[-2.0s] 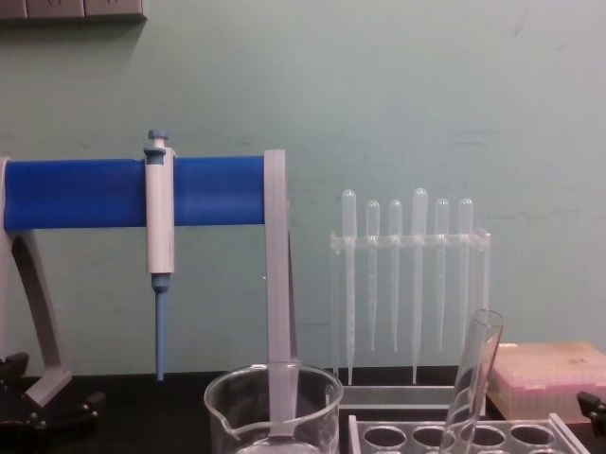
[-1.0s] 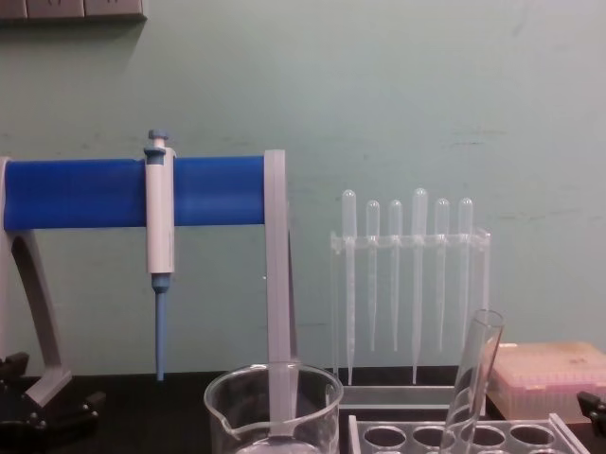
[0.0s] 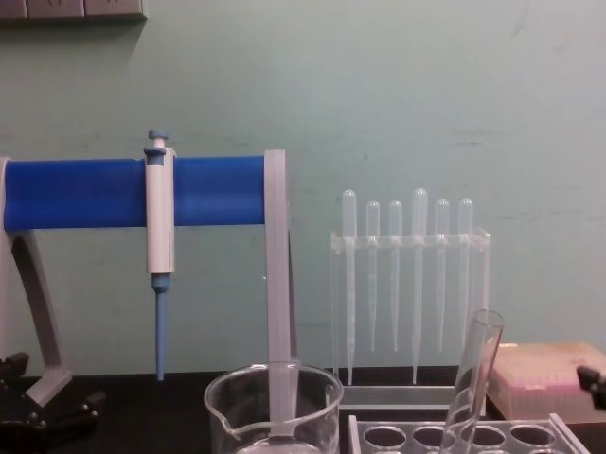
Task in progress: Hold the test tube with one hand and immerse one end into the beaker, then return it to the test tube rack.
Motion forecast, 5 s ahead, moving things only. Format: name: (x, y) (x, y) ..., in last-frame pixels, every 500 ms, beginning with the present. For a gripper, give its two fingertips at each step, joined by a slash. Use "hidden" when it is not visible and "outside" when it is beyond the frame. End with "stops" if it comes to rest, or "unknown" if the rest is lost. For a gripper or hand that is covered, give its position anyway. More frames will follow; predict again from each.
glass test tube: (460, 428) (460, 428) (460, 428) (460, 428) (460, 428) (460, 428) (460, 428) (457, 426) (465, 364) (460, 309) (453, 270)
robot's right gripper: (588, 377)/outside outside outside (523, 421)/(552, 368) (446, 401)/(490, 353) (439, 398)/(482, 355) (451, 386)/(473, 363) (460, 380)/(472, 368) (466, 302)/(477, 293) (459, 242)/(468, 232) (451, 201)/(461, 193)

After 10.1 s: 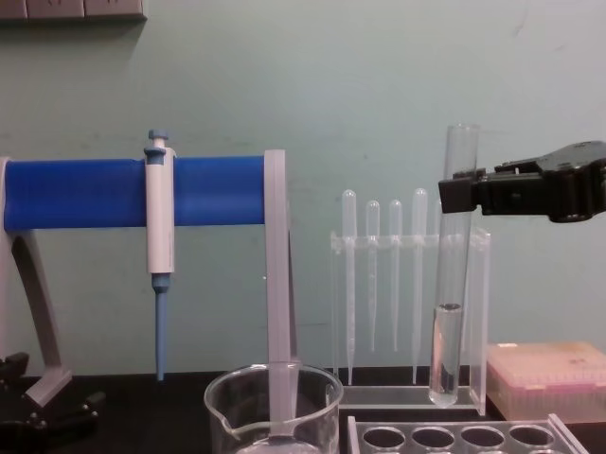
glass test tube: (453, 266) (449, 261) (440, 250) (365, 210) (304, 242) (290, 311) (295, 374) (300, 387) (297, 389) (287, 389) (279, 390)
robot's right gripper: (452, 200)/(461, 192) (452, 200)/(461, 192) (439, 175)/(449, 169) (361, 120)/(374, 118) (285, 164)/(300, 158) (287, 262)/(301, 252) (285, 321)/(300, 309) (290, 334)/(305, 322) (289, 338)/(304, 327) (277, 332)/(292, 321) (269, 337)/(284, 325)

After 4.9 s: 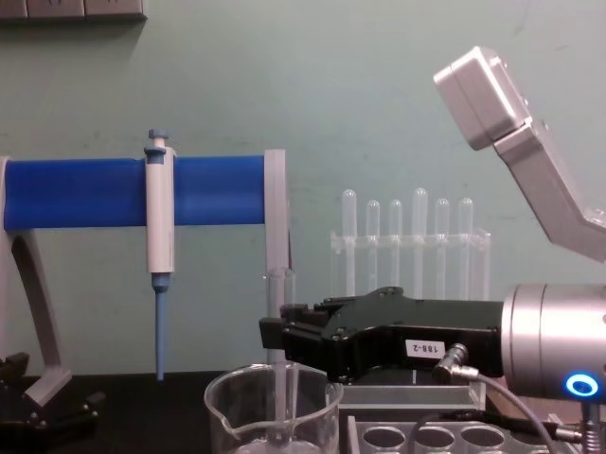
robot's right gripper: (271, 333)/(286, 322) (266, 346)/(282, 334) stops

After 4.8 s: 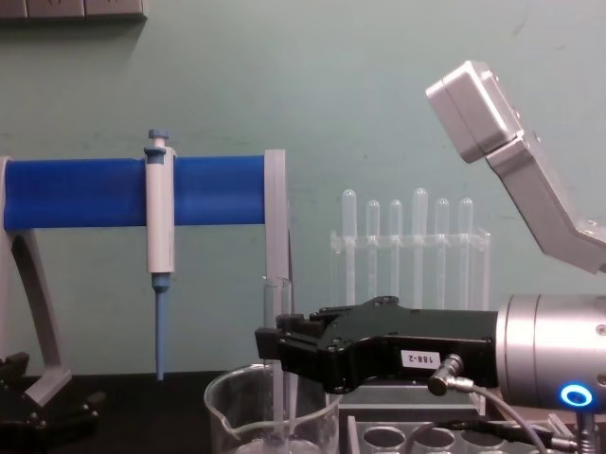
glass test tube: (276, 394) (276, 394) (276, 394) (276, 394) (276, 394) (276, 394) (276, 394) (277, 394) (277, 391) (278, 388) (275, 331)
robot's right gripper: (267, 343)/(282, 331) (267, 343)/(282, 331) (267, 343)/(282, 331) (267, 343)/(282, 331) (267, 343)/(282, 331) (267, 343)/(282, 331) (267, 343)/(282, 331) (267, 343)/(282, 331) (267, 343)/(282, 331) (267, 341)/(283, 329) (269, 275)/(284, 266)

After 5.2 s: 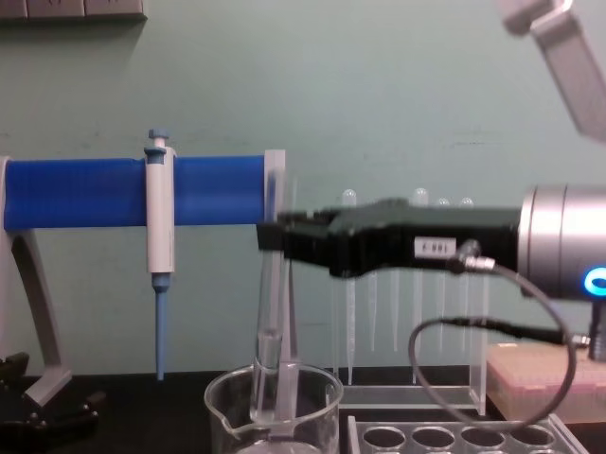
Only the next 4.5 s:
glass test tube: (273, 299) (294, 201) (415, 200) (433, 259) (451, 318) (463, 359) (461, 379) (460, 400) (459, 406) (463, 418)
robot's right gripper: (268, 235)/(283, 227) (297, 130)/(312, 124) (416, 131)/(427, 124) (460, 208)/(471, 199) (454, 269)/(466, 258) (463, 299)/(475, 288) (459, 325)/(470, 314) (458, 350)/(470, 337) (458, 359)/(470, 346) (450, 363)/(472, 339)

